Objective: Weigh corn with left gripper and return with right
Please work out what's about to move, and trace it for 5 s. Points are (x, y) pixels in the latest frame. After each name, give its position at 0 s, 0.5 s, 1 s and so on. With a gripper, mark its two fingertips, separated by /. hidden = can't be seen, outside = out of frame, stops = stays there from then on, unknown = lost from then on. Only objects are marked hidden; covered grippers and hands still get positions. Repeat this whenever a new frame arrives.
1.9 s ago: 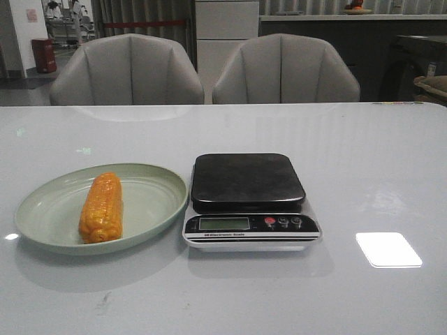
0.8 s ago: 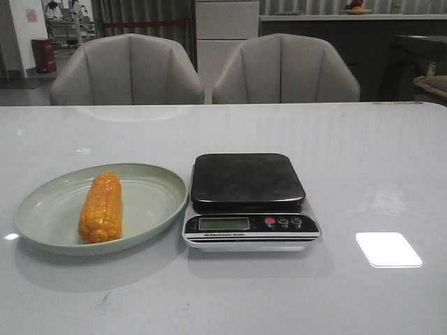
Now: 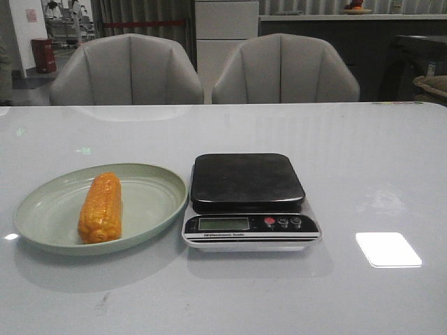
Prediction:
orange corn cob: (102, 208) (102, 208) (102, 208) (108, 201) (123, 184) (138, 168) (209, 151) (239, 164) (242, 166) (246, 168) (247, 168)
robot's left gripper: outside outside outside (31, 150)/(86, 147) (92, 215)/(143, 212) (127, 216)/(154, 214) (221, 163)/(247, 161) (246, 196)/(280, 195) (240, 141)/(282, 137) (192, 91)/(232, 89) (49, 12)/outside

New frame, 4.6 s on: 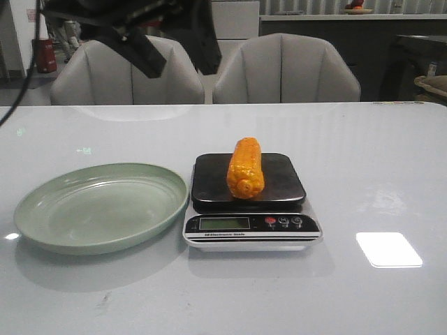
robot's left gripper: (176, 82)/(218, 79) outside outside outside outside outside stops
robot's right gripper: outside outside outside outside outside outside outside (314, 77)/(364, 83) (219, 124)/(266, 129) (224, 174)/(268, 179) (227, 195)/(266, 200)

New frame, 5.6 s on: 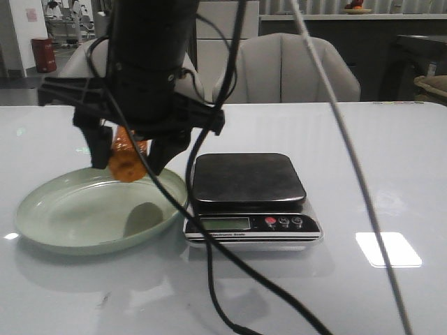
orange corn cob: (129, 153) (98, 208) stops
robot's right gripper: (102, 174)/(146, 181) (73, 215)/(126, 221) (80, 157)/(138, 161) (193, 60)/(247, 56) (346, 15)/(406, 11) outside outside outside stops

